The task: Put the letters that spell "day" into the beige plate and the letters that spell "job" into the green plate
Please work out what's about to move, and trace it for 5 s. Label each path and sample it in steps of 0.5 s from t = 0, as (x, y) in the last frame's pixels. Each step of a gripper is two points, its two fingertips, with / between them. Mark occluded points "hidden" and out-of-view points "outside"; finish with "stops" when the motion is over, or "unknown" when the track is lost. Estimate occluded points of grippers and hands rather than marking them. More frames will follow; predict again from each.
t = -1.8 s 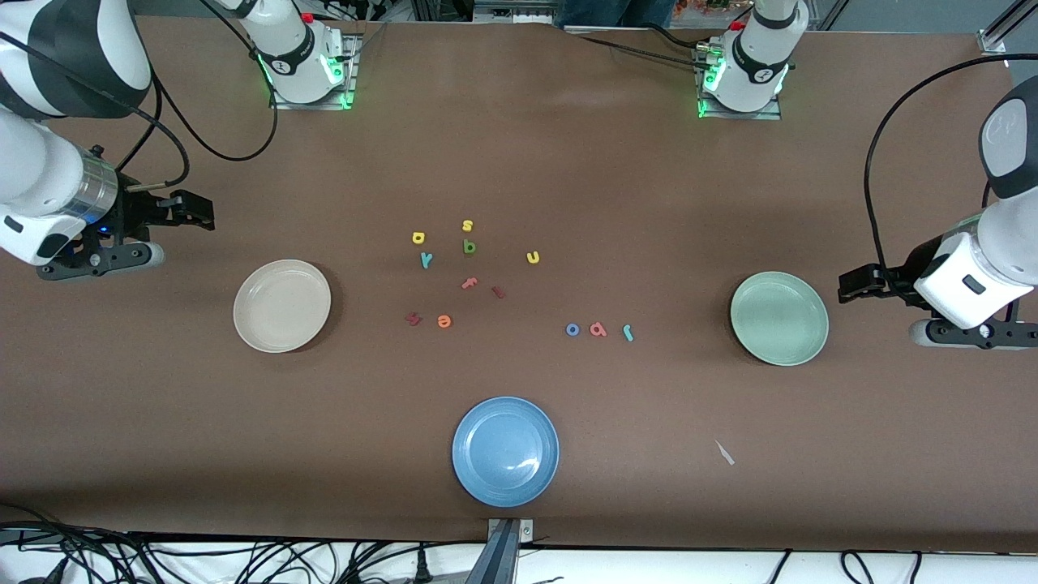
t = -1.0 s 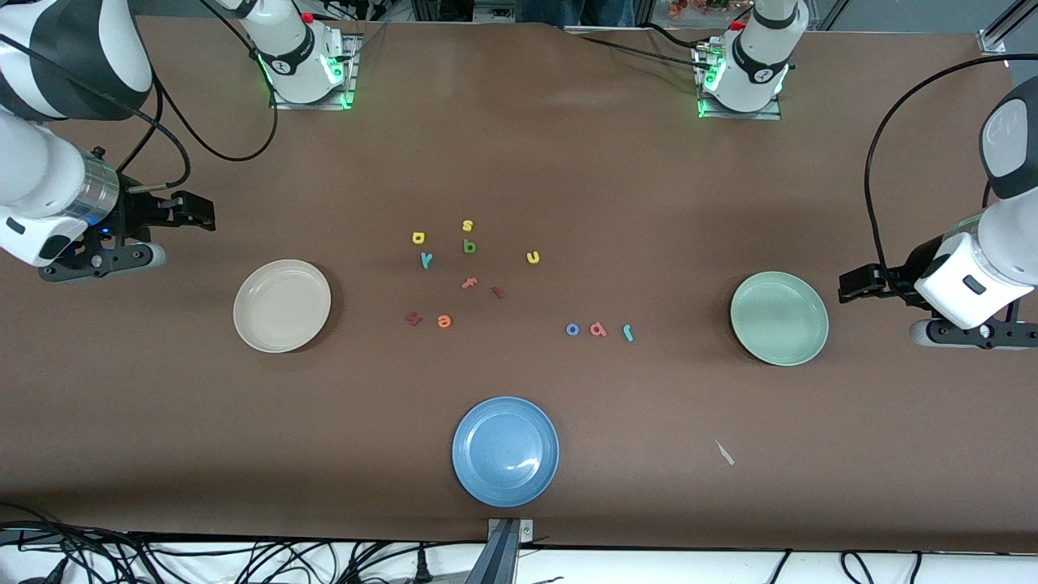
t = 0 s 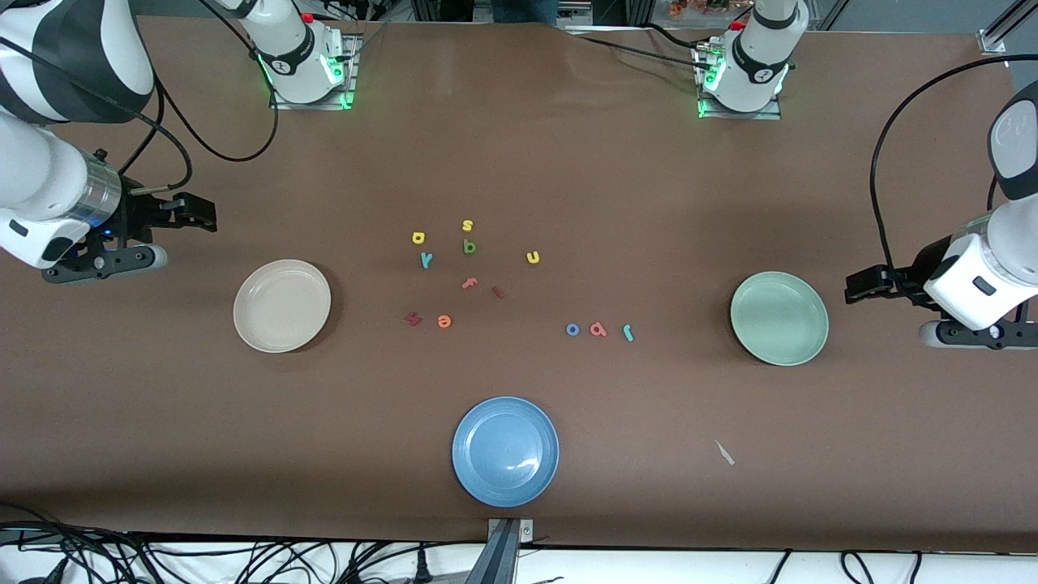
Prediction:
robot's left gripper: (849, 297)/(910, 299) (851, 297)/(912, 299) (840, 301)/(899, 302) (766, 319)/(820, 317) (677, 339)/(720, 319) (621, 338)/(657, 314) (605, 336)/(634, 316) (611, 333)/(626, 323) (611, 335)/(630, 322) (620, 331)/(625, 327) (646, 328)/(651, 324)
robot's right gripper: (154, 236)/(212, 226) (155, 236)/(213, 226) (155, 236)/(213, 226) (158, 236)/(215, 226) (171, 242)/(227, 231) (179, 249)/(235, 237) (189, 255)/(244, 242) (261, 266)/(314, 256) (329, 274)/(377, 269) (377, 263)/(420, 258) (370, 257)/(414, 254)

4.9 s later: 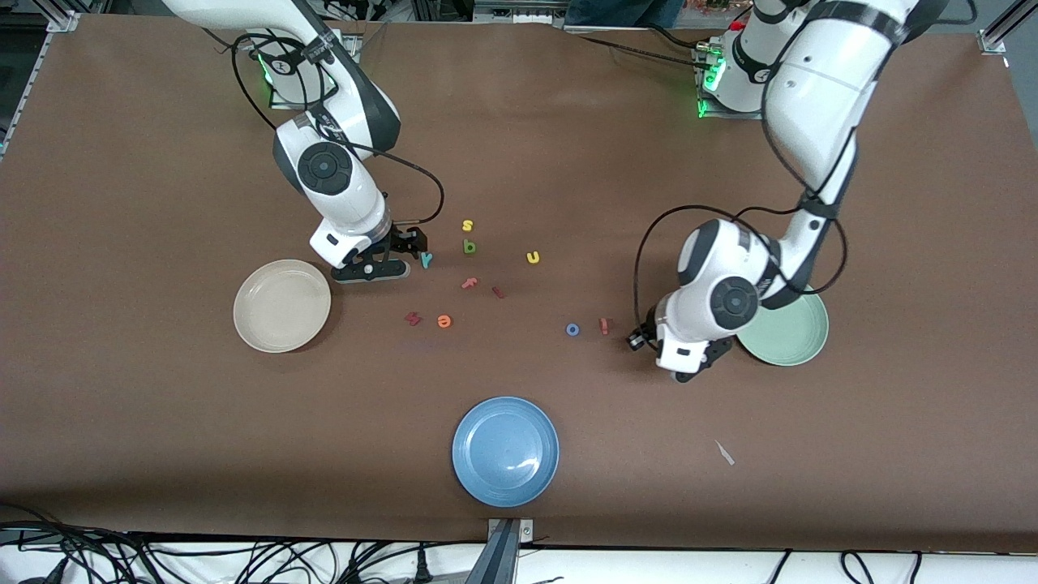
robot's left gripper: (636, 332)/(640, 329) (729, 293)/(735, 291) (758, 305)/(765, 303) (730, 313)/(766, 302) (646, 334)/(683, 313) (580, 330)/(614, 312) (586, 333)/(618, 318) (596, 326)/(602, 323) (615, 330)/(618, 329) (728, 296)/(732, 295) (794, 289)/(797, 288)
robot's right gripper: (370, 258)/(414, 254) (369, 253)/(412, 249) (374, 247)/(415, 243) (392, 238)/(432, 237) (400, 236)/(439, 235) (403, 237)/(435, 236) (414, 238)/(427, 238) (403, 241)/(415, 240) (335, 259)/(348, 257) (269, 276)/(282, 271) (259, 279)/(288, 269)

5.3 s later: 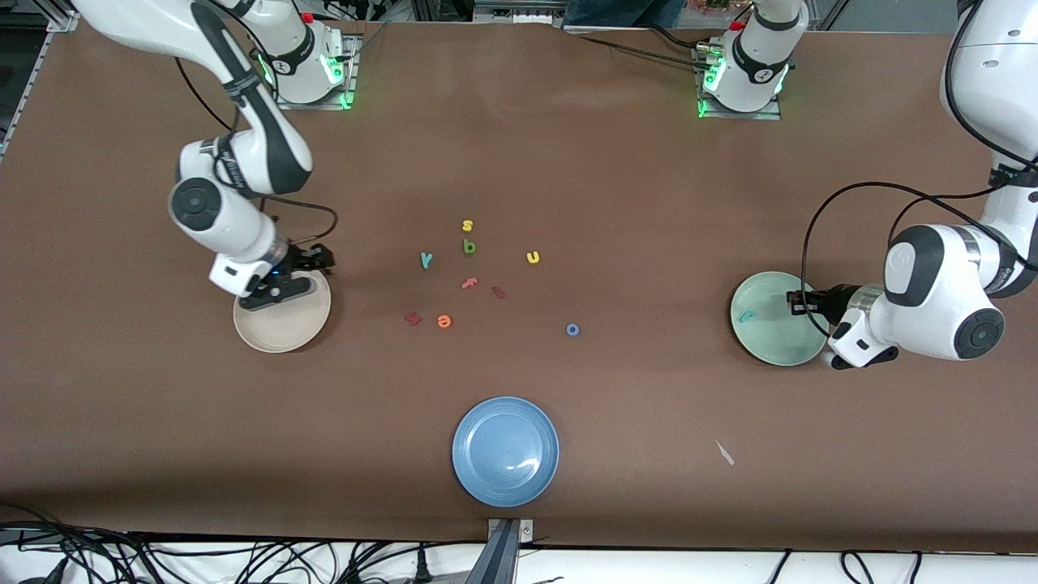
robot's left gripper: (790, 296)/(795, 295) (774, 304)/(808, 297) (679, 328)/(714, 303) (601, 337)/(626, 302) (569, 338)/(593, 305) (557, 339)/(580, 309) (559, 340)/(578, 315) (563, 337)/(576, 319) (567, 335)/(574, 327) (618, 342)/(625, 333) (725, 314)/(736, 308)
robot's right gripper: (289, 282)/(328, 270) (366, 263)/(404, 255) (395, 259)/(433, 250) (395, 260)/(433, 252) (397, 263)/(436, 255) (402, 260)/(439, 253) (406, 257)/(439, 252) (414, 258)/(434, 254) (417, 258)/(428, 256) (337, 269)/(349, 265) (270, 282)/(284, 277)

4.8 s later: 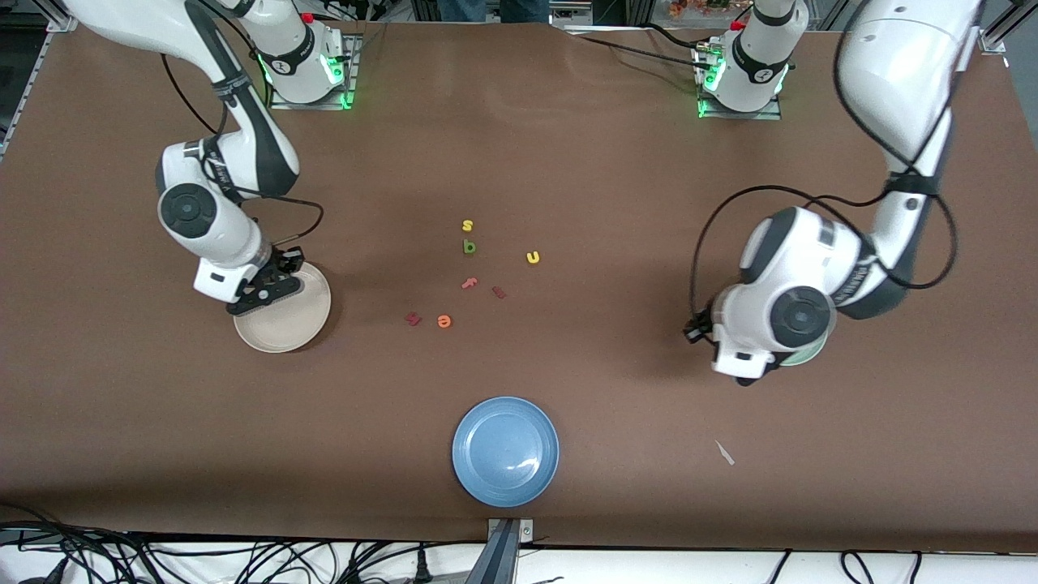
robot's left gripper: (697, 317)/(708, 310) (769, 305)/(780, 301) (789, 288)/(800, 285) (788, 295)/(812, 290) (803, 316)/(852, 308) (822, 318)/(879, 311) (800, 315)/(859, 313) (800, 316)/(859, 313) (783, 316)/(841, 311) (797, 303)/(854, 294) (793, 296)/(851, 291)
robot's right gripper: (278, 281)/(290, 276) (282, 282)/(314, 270) (385, 249)/(421, 244) (433, 248)/(468, 245) (449, 247)/(483, 245) (452, 248)/(485, 245) (459, 249)/(482, 247) (465, 251)/(476, 250) (394, 269)/(407, 267) (267, 286)/(281, 281) (249, 290)/(288, 275)

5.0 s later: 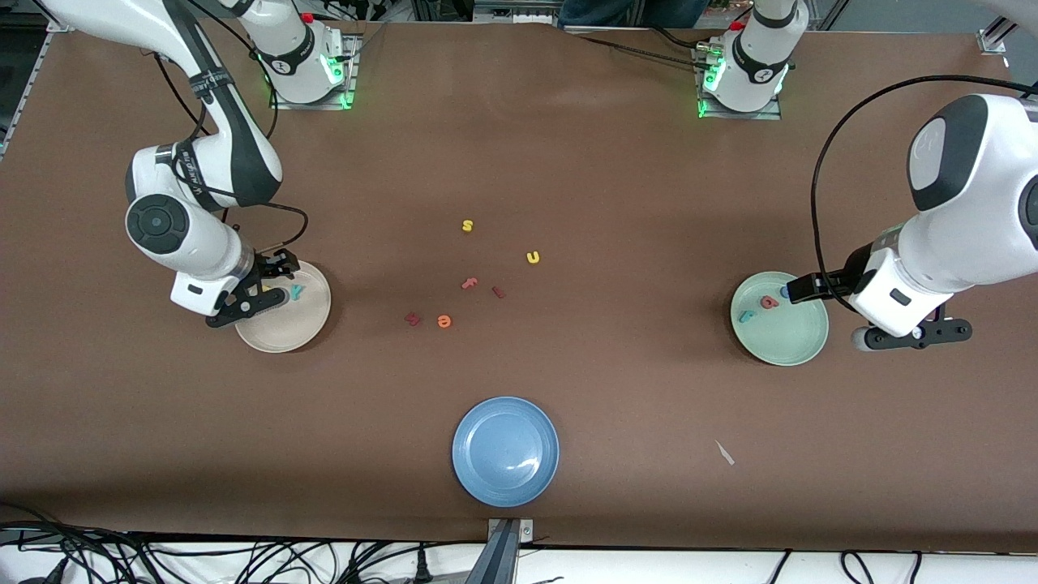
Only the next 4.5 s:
robot's left gripper: (793, 296)/(851, 291) (794, 297)/(851, 291) (798, 290)/(855, 292) (802, 291)/(859, 288) (812, 284)/(870, 282) (813, 284)/(871, 282) (827, 284)/(886, 285) stops
robot's right gripper: (249, 290)/(288, 275) (223, 295)/(271, 283) (184, 264)/(239, 253) (173, 247)/(229, 237) (176, 244)/(232, 235) (145, 238)/(205, 229) (112, 236)/(174, 229) (116, 237)/(178, 228) stops

